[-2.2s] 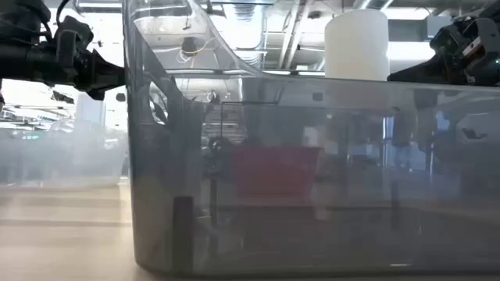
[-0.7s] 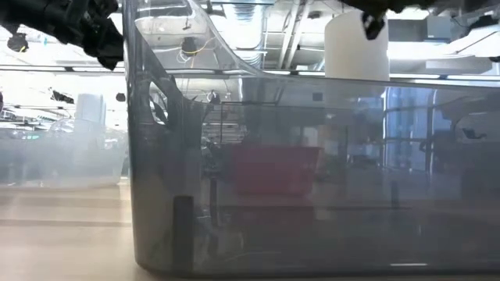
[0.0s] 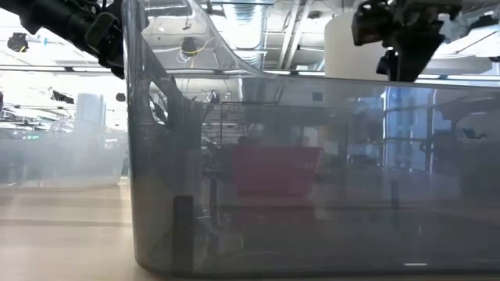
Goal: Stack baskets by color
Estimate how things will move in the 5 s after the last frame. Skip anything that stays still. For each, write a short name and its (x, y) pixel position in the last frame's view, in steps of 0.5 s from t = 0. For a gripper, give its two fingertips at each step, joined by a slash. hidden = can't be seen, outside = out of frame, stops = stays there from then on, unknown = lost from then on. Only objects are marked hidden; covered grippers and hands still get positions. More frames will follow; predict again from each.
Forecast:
clear plastic basket: hidden hidden hidden hidden (316, 20) (205, 56) (200, 58) (195, 59) (193, 62) (192, 63) (184, 60)
robot's left gripper: (162, 81)/(159, 75) (155, 79)/(154, 72) (145, 84)/(144, 77) (140, 81)/(138, 72) (136, 51)/(135, 30) (132, 13)/outside (146, 37)/(159, 27) (162, 62)/(175, 58) (162, 65)/(164, 65) (167, 65)/(167, 65) (169, 60)/(169, 60)
robot's right gripper: (402, 94)/(394, 103) (411, 132)/(397, 137) (425, 153)/(412, 156) (407, 122)/(407, 123) outside (212, 48)/(212, 48) (209, 75)/(209, 75) (212, 77)/(212, 77) (209, 75)/(209, 75) (204, 70)/(207, 74) (207, 56)/(217, 73)

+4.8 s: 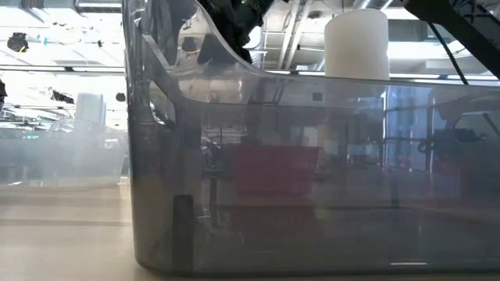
clear plastic basket: (191, 64) (172, 53) (113, 47) (73, 64) (59, 51) (62, 62) (98, 20) (141, 16) (131, 34) (122, 53) (113, 72)
robot's left gripper: (170, 64)/(170, 64) (153, 46)/(153, 46) (89, 37)/(89, 37) (42, 62)/(42, 62) (53, 48)/(53, 48) (54, 60)/(54, 60) (75, 16)/(75, 16) (112, 28)/(112, 28) (93, 55)/(93, 55) (86, 69)/(86, 69) (94, 66)/(94, 66)
robot's right gripper: (199, 63)/(207, 74) (222, 25)/(229, 45) (244, 2)/(245, 24) (256, 29)/(255, 52) (272, 43)/(271, 67) (233, 8)/(232, 37) (233, 7)/(232, 36) (232, 10)/(231, 38) (235, 6)/(234, 37) (233, 9)/(232, 38) (233, 10)/(232, 38)

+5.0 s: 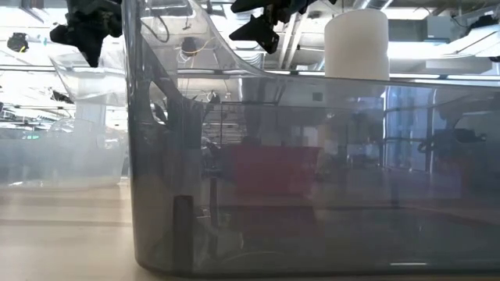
clear plastic basket: (113, 72) (114, 86) (111, 96) (105, 101) (103, 112) (102, 123) (103, 133) (98, 136) (98, 141) (97, 146) (97, 148)
robot's left gripper: (94, 66)/(94, 66) (100, 69)/(100, 69) (90, 81)/(90, 81) (75, 76)/(75, 76) (63, 93)/(63, 93) (78, 96)/(78, 96) (82, 112)/(82, 112) (72, 115)/(74, 115) (64, 95)/(80, 92) (84, 68)/(91, 54) (47, 82)/(21, 60)

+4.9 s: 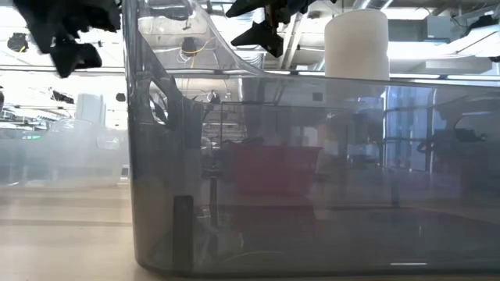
clear plastic basket: (56, 157) (56, 157) (56, 157) (56, 157) (67, 138) (95, 73) (107, 77) (113, 101) (111, 117) (109, 122) (107, 136)
robot's left gripper: (59, 77)/(39, 54) (43, 123)/(11, 105) (34, 144)/outside (30, 168)/(2, 163) (25, 141)/(25, 141) (93, 31)/(93, 31) (98, 88)/(98, 88) (110, 103)/(110, 103) (111, 105)/(111, 105) (105, 111)/(105, 111) (108, 118)/(107, 118)
robot's right gripper: (228, 13)/(233, 43) (225, 3)/(231, 35) (225, 4)/(231, 36) (225, 5)/(231, 37) (226, 6)/(232, 37) (226, 8)/(232, 39) (226, 7)/(232, 38) (226, 1)/(231, 34) (226, 3)/(231, 35) stops

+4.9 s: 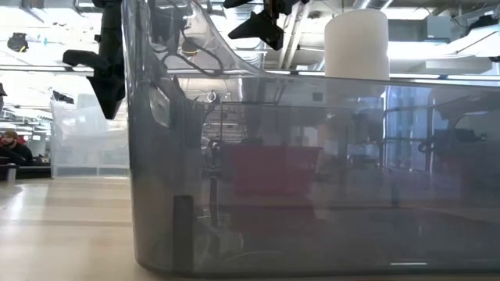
red plastic basket: hidden hidden hidden hidden hidden hidden hidden (303, 67) (263, 77) (277, 110) (275, 111)
robot's left gripper: (109, 119)/(109, 119) (114, 113)/(104, 111) (140, 62)/(135, 48) (166, 43)/(164, 23) (173, 50)/(171, 29) (171, 48)/(168, 24) (169, 49)/(166, 27) (168, 48)/(165, 24) (170, 48)/(167, 26) (172, 56)/(174, 36) (173, 58)/(176, 38)
robot's right gripper: (226, 5)/(231, 37) (229, 9)/(234, 40) (309, 74)/(315, 91) (353, 126)/(371, 134) (374, 146)/(397, 144) (383, 169)/(404, 163) (389, 157)/(391, 157) (325, 67)/(325, 68) (298, 96)/(297, 95) (308, 115)/(307, 115) (302, 115)/(301, 114)

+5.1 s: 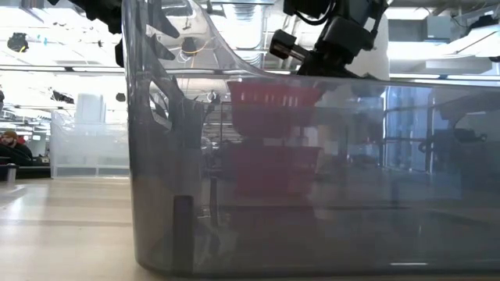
red plastic basket: (273, 109) (266, 125) (262, 146) (262, 164) stops
red plastic basket: (276, 172) (267, 172) (262, 172) stops
red plastic basket: hidden hidden hidden hidden hidden hidden hidden (418, 103) (302, 69) (260, 83) (254, 106)
robot's left gripper: (173, 58)/(176, 38) (172, 59)/(175, 40) (172, 59)/(174, 40) (173, 56)/(173, 39) (185, 50)/(177, 33) (183, 59)/(168, 37) (185, 65)/(173, 43) (195, 61)/(188, 39) (191, 36)/(188, 10) (173, 26)/(172, 2) (172, 27)/(171, 3)
robot's right gripper: (301, 115)/(300, 114) (301, 137)/(299, 136) (303, 138)/(293, 134) (326, 104)/(310, 105) outside outside outside (429, 106)/(430, 106) (291, 54)/(290, 54) (288, 94)/(288, 94) (289, 119)/(288, 119)

